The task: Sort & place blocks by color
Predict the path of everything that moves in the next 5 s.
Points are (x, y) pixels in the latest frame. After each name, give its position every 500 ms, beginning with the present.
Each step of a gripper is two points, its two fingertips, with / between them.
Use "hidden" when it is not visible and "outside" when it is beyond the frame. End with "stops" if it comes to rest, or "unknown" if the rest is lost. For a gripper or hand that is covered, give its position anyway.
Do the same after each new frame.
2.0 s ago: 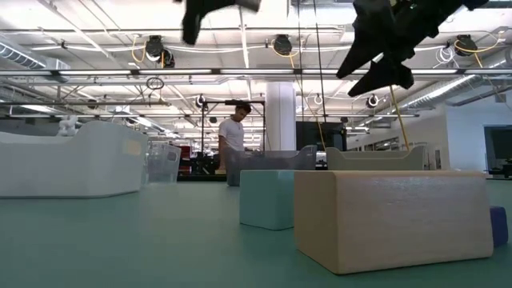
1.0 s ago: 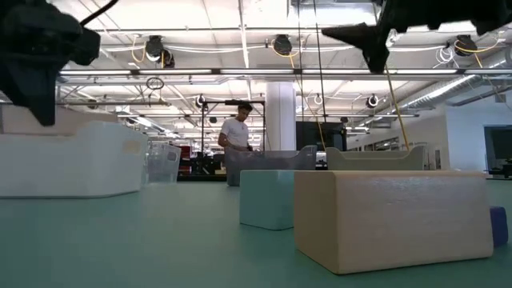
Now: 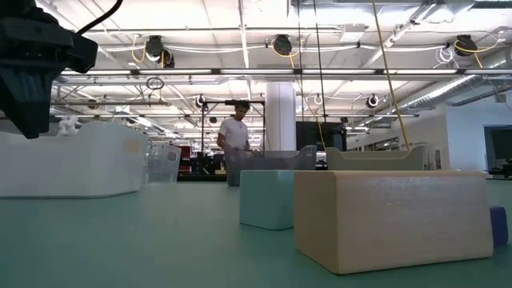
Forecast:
purple block: hidden hidden hidden hidden hidden (334, 8) (290, 2) (259, 5) (254, 7) stops
robot's left gripper: (34, 138)/(44, 133) (36, 138)/(43, 133) (38, 137)/(43, 133) (50, 136)/(55, 132) (62, 132)/(67, 124) (178, 37)/(179, 5) outside outside (248, 6)/outside (255, 5)/outside (257, 2)/outside
robot's right gripper: outside outside outside outside outside (339, 1)/(342, 11) outside outside outside stops

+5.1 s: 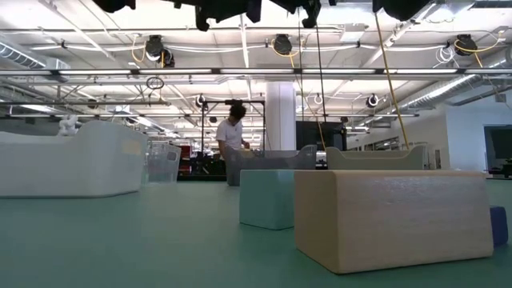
purple block: (254, 8) (255, 8) (257, 7) hidden hidden (264, 51) (272, 97) hidden hidden hidden hidden
robot's left gripper: (257, 4)/outside (258, 11)/(261, 7) (259, 7)/(262, 4) outside outside (267, 60)/(269, 57) (268, 108)/(271, 106) (253, 124)/(259, 121) (286, 83)/(289, 75) (272, 72)/(272, 58) (245, 64)/(215, 36)
robot's right gripper: outside outside outside/(273, 3) (316, 18)/(325, 33) (341, 45)/(350, 55) (354, 59)/(363, 62) (354, 65)/(364, 67) (346, 88)/(358, 90) (320, 60)/(326, 74) (329, 58)/(332, 76) (333, 60)/(335, 79)

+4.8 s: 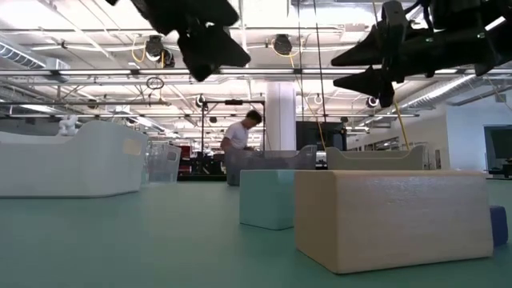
teal block: (274, 198) (274, 198) (274, 198) (278, 198) (281, 198) (286, 197) (306, 177) (296, 81) (288, 3) hidden hidden
robot's left gripper: (246, 62)/(236, 25) (273, 100)/(241, 84) (279, 158)/(239, 155) (287, 179)/(251, 182) (292, 175)/(258, 177) (298, 168)/(267, 169) (324, 198)/(309, 203) (307, 112)/(299, 109) outside outside (259, 16)/(267, 11)
robot's right gripper: (331, 64)/(333, 82) (337, 55)/(336, 75) (337, 56)/(336, 76) (337, 59)/(337, 79) (337, 64)/(337, 83) (337, 64)/(337, 82) (337, 64)/(337, 82) (337, 66)/(338, 85) (338, 70)/(339, 88) stops

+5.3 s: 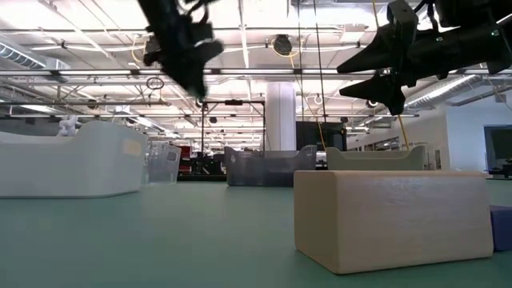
teal block: (194, 84) (159, 139) (157, 159) (162, 170) (166, 176) stops
purple block: (470, 228) (470, 228) (470, 228) (470, 228) (470, 228) (470, 228) (470, 228) (470, 228) (462, 215) (453, 201) (444, 188)
robot's left gripper: (198, 92)/(206, 92) (137, 139)/(145, 142) (125, 162)/(142, 165) (154, 138)/(176, 136) (176, 104)/(194, 93) (229, 25)/outside outside outside outside outside outside
robot's right gripper: (337, 71)/(340, 92) (337, 72)/(340, 91) (336, 75)/(341, 93) (331, 58)/(334, 75) (340, 69)/(338, 84) (338, 61)/(327, 81) (305, 75)/(316, 113) (346, 153)/(374, 181) (359, 215)/(391, 224) (378, 228)/(386, 226) (359, 186)/(363, 187)

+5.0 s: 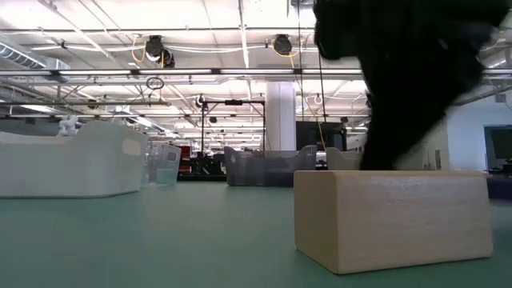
purple block: (444, 188) (321, 49) (289, 7) hidden hidden (314, 2) (307, 4) (304, 15) (302, 26) (295, 26) (285, 43)
robot's left gripper: outside outside outside outside outside outside (297, 12)/outside (300, 11)/outside (300, 21)/(303, 8) (295, 27)/(297, 16) (290, 23)/(292, 14)
robot's right gripper: (359, 186)/(363, 187) (278, 29)/(285, 35) outside outside/(303, 8) outside outside outside outside (290, 1)/(286, 23) (310, 28)/(309, 51) (325, 82)/(331, 99)

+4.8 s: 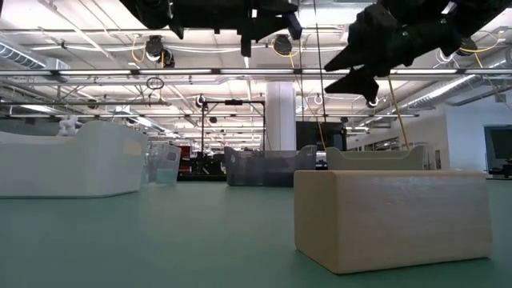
purple block: (293, 25) (274, 71) (268, 118) hidden hidden hidden hidden hidden hidden hidden hidden
thick wooden block: (392, 219) (392, 219) (392, 219) (392, 219) (392, 219) (392, 219) (392, 219) (392, 219) (392, 219) (382, 207) (331, 145)
robot's left gripper: (293, 18)/(295, 8) (277, 64)/(280, 58) (270, 124)/(276, 120) (266, 129)/(276, 121) (277, 89)/(284, 69) (291, 9)/outside outside outside outside outside outside
robot's right gripper: (323, 68)/(325, 88) (330, 93)/(337, 109) (329, 92)/(338, 110) (337, 95)/(345, 115) (344, 84)/(347, 107) (368, 75)/(354, 104) (362, 40)/(331, 94) (391, 23)/(321, 111) (406, 98)/(323, 140) (459, 228)/(348, 218) (377, 204)/(346, 208)

